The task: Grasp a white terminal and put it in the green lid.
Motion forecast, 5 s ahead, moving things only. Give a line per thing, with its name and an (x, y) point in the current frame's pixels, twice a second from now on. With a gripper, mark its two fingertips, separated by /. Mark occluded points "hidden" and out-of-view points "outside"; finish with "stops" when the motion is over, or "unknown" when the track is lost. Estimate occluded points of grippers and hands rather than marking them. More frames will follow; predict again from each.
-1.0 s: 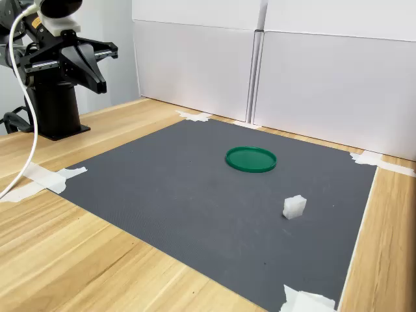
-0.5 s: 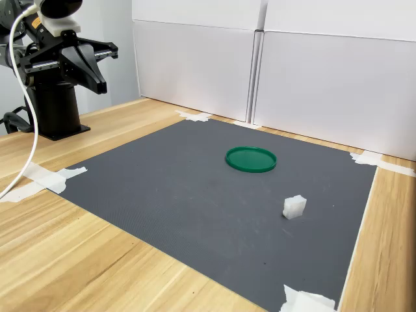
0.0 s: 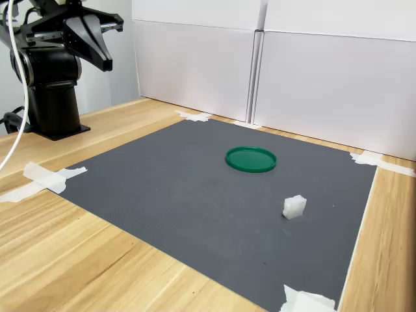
gripper: (111, 71)/(111, 71) (157, 71)/(157, 71) (226, 76)/(226, 76) (245, 112)/(245, 112) (248, 122)/(273, 129) (246, 148)/(282, 165) (247, 170)/(280, 193) (261, 148)/(295, 169) (285, 125)/(326, 139) (273, 161)/(314, 184) (272, 183)/(312, 209)

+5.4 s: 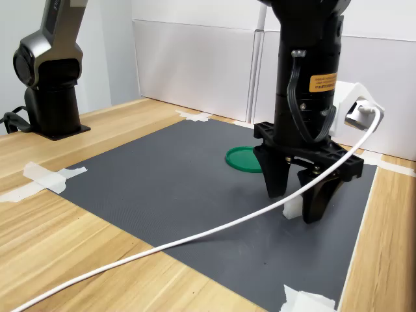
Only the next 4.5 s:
white terminal block: (294, 207) (297, 194) (300, 181) (277, 164) (254, 147) (247, 138) (243, 154) (248, 159) stops
gripper: (274, 192)/(311, 218) (276, 200)/(303, 221) (293, 186)/(299, 191) (317, 101)/(324, 101) (248, 137)/(252, 139) (245, 139)/(251, 140) (236, 141)/(259, 149) (261, 82)/(282, 79) outside (144, 32)/(144, 32)

